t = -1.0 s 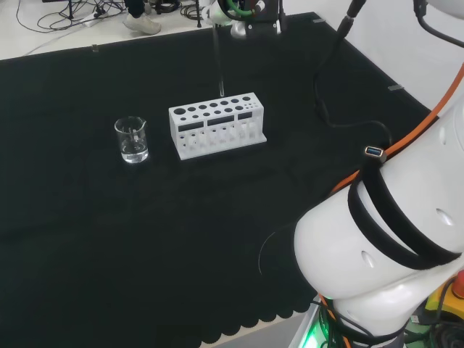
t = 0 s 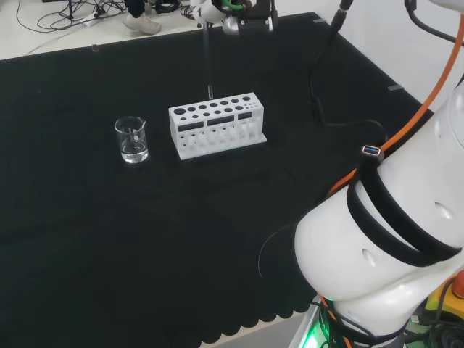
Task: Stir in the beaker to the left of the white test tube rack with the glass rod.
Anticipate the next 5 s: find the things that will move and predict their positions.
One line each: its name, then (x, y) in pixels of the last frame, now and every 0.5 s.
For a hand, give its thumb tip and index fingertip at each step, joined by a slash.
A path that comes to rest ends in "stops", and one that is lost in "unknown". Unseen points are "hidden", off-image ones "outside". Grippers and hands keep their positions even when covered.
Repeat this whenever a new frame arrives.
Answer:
glass rod: (207, 49) (183, 51) (158, 54) (131, 57) (116, 61) (116, 69) (115, 84) (118, 96) (127, 104) (133, 108) (127, 111)
robot hand: (202, 16)/(196, 12) (176, 20)/(170, 16) (150, 24)/(144, 20) (123, 27)/(117, 23) (108, 30)/(103, 26) (107, 37)/(102, 32) (105, 51)/(100, 45) (109, 62)/(104, 56) (119, 73)/(115, 66) (126, 78)/(121, 71) (119, 81)/(114, 75)

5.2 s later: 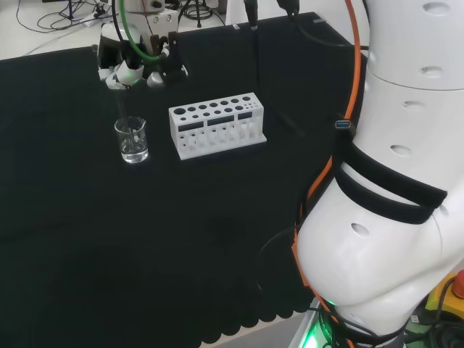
glass rod: (122, 112) (127, 107) (133, 101) (130, 103) (126, 107) (128, 107) (136, 106) (135, 110) (127, 114) (122, 107) (128, 101)
robot hand: (114, 83)/(109, 77) (120, 76)/(115, 69) (126, 68)/(121, 62) (123, 71)/(119, 64) (118, 76)/(114, 70) (121, 75)/(117, 69) (131, 74)/(127, 68) (130, 79)/(126, 74) (119, 85)/(115, 79) (114, 76)/(110, 70) (122, 68)/(117, 62)

